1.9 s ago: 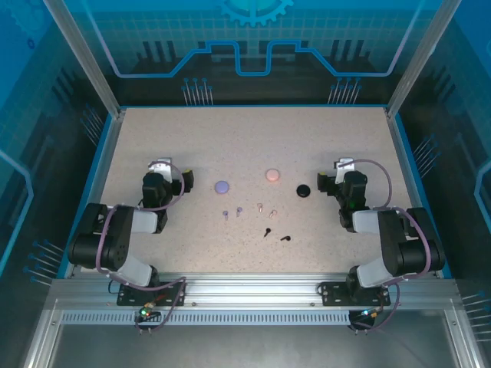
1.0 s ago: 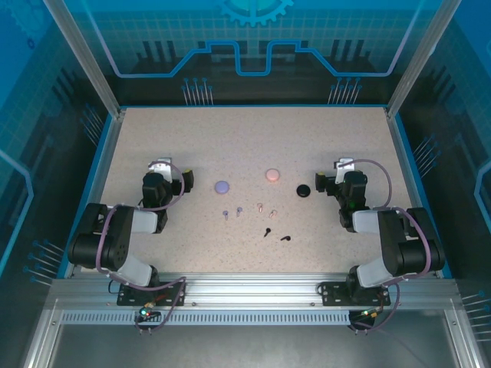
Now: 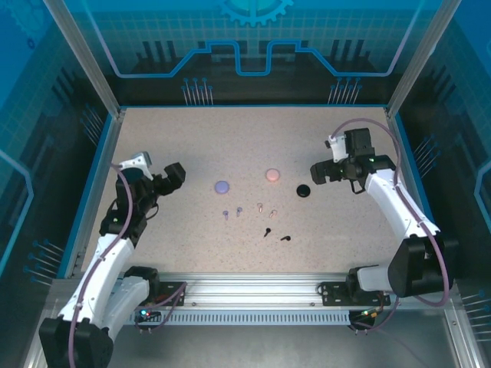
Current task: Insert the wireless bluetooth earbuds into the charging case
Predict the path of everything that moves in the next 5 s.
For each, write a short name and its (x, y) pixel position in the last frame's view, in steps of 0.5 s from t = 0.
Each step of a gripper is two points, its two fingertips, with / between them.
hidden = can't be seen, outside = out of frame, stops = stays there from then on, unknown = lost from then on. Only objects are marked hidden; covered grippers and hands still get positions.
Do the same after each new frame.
black round charging case: (303, 191) (303, 191) (303, 191) (303, 191) (303, 191) (303, 191) (303, 191) (302, 192) hidden hidden (275, 201)
robot's left gripper: (155, 175)/(178, 166) (159, 187)/(181, 177) (159, 189)/(181, 179) (159, 191)/(182, 180) (159, 191)/(182, 180) (159, 191)/(182, 181) (159, 191)/(182, 181) (160, 191)/(182, 181) (186, 189)/(202, 181) (220, 190)/(230, 186) (248, 195)/(258, 194)
robot's right gripper: (316, 173)/(342, 166) (297, 191)/(314, 179) (297, 198)/(311, 188) (295, 197)/(308, 187) (295, 197)/(307, 188) (295, 198)/(308, 189) (296, 199)/(308, 190) (297, 199)/(307, 191) (294, 195)/(303, 187) (279, 203)/(286, 192) (273, 205)/(281, 192)

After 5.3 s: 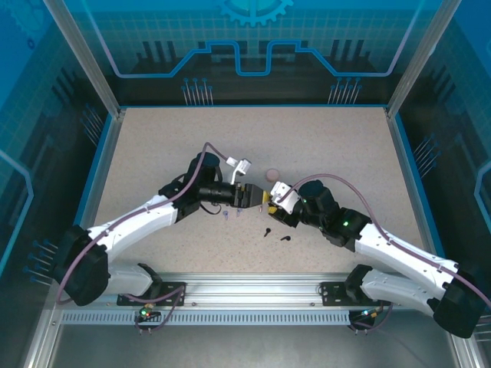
black round charging case: (273, 202) (272, 201) (271, 201) (271, 199) (267, 196) (257, 193) stops
robot's left gripper: (259, 199)/(268, 199) (268, 204)/(275, 204) (269, 204)/(275, 204) (270, 204)/(274, 204) (267, 198)/(269, 200) (255, 195)/(257, 198) stops
robot's right gripper: (271, 206)/(279, 194) (270, 205)/(277, 192) (269, 206)/(276, 193) (267, 206)/(274, 193) (267, 214)/(284, 187) (269, 206)/(286, 181) (260, 201)/(276, 179) (258, 191)/(274, 171) (259, 179)/(277, 161) (265, 193)/(280, 168) (257, 197)/(269, 176)

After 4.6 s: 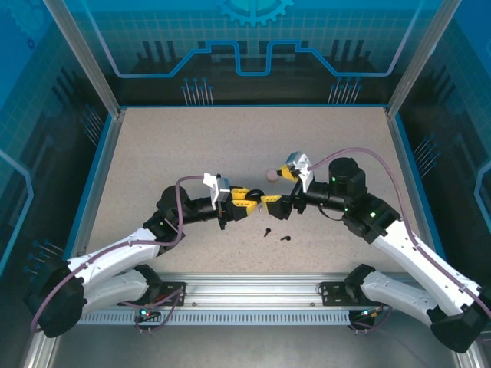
black round charging case: (255, 197) (254, 195) (253, 194) (252, 196) (249, 197) (246, 196) stops
robot's left gripper: (255, 197)/(256, 202) (253, 195)/(254, 200) (254, 199)/(256, 204) (254, 199)/(255, 204) (248, 200)/(250, 206) (246, 199)/(248, 205) stops
robot's right gripper: (263, 197)/(278, 173) (257, 197)/(269, 176) (258, 187)/(272, 167) (263, 186)/(279, 165) (291, 204)/(312, 204) (286, 237)/(308, 237) (279, 233)/(300, 232) (282, 239)/(302, 237) (288, 242)/(306, 239) (285, 237)/(301, 235) (286, 236)/(297, 235)

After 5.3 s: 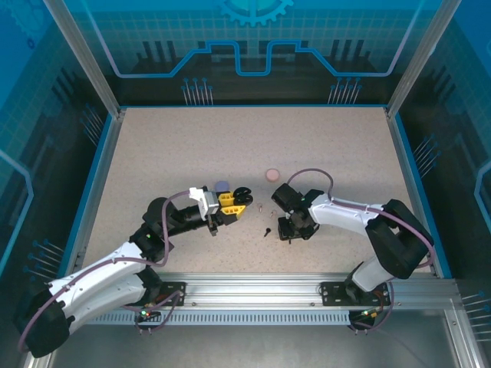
black round charging case: (243, 196) (243, 196) (243, 196) (248, 196) (257, 195) (266, 194) (270, 193) (271, 192) (271, 192) (271, 190) (265, 191)
black earbud: (289, 240) (289, 240) (289, 237) hidden hidden hidden hidden hidden hidden hidden (269, 193)
robot's left gripper: (243, 200)/(245, 206) (243, 200)/(245, 206) (243, 200)/(245, 206) (248, 197)/(250, 202) (260, 200)/(262, 205) (267, 199)/(270, 203) (269, 196)/(272, 201) (270, 197)/(273, 202) (270, 196)/(273, 201) (270, 194)/(273, 199) (264, 195)/(267, 200)
robot's right gripper: (285, 236)/(294, 235) (287, 236)/(294, 235) (288, 236)/(293, 235) (289, 212)/(295, 211) (287, 182)/(292, 181) (278, 184)/(283, 183) (276, 185)/(281, 183) (275, 186)/(280, 185) (274, 188)/(280, 187) (274, 191)/(292, 187) (293, 194)/(315, 190)

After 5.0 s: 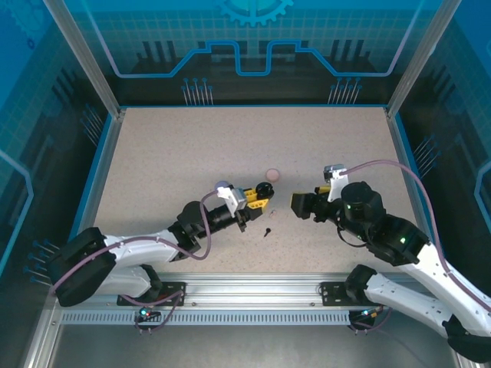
black round charging case: (265, 191) (265, 193) (265, 194) (265, 194) (257, 193) (246, 192) (236, 191) stops
black earbud: (269, 193) hidden hidden hidden hidden hidden (239, 192) stops
robot's left gripper: (264, 195)/(267, 200) (265, 197)/(267, 203) (265, 197)/(267, 203) (265, 197)/(267, 203) (265, 198)/(267, 203) (248, 194)/(251, 199) (234, 193)/(237, 198) (235, 195)/(239, 200) stops
robot's right gripper: (293, 194)/(315, 190) (267, 195)/(284, 186) (259, 196)/(275, 188) (261, 196)/(274, 189) (264, 197)/(278, 189) (289, 199)/(307, 196) (268, 228)/(290, 223) (260, 230)/(280, 223) (265, 233)/(282, 226) (270, 235)/(285, 229) (266, 229)/(280, 224)

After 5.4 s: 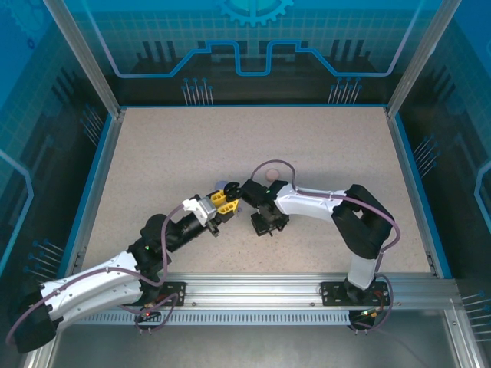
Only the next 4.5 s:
black round charging case: (233, 192) (233, 192) (233, 192) (234, 192) (241, 193) (250, 194) (252, 194) stops
black earbud: (239, 193) (239, 193) (239, 193) (240, 193) (246, 194) (255, 195) hidden hidden hidden hidden
robot's left gripper: (233, 194)/(237, 199) (233, 195)/(237, 200) (233, 195)/(237, 200) (233, 195)/(237, 200) (241, 197)/(244, 202) (252, 198)/(255, 203) stops
robot's right gripper: (263, 230)/(275, 225) (264, 231)/(274, 227) (264, 232)/(270, 229) (267, 229)/(272, 227) (271, 203)/(276, 201) (255, 194)/(259, 189) (246, 194)/(250, 189) (248, 195)/(252, 190) (249, 198)/(255, 191) (254, 196)/(266, 183)

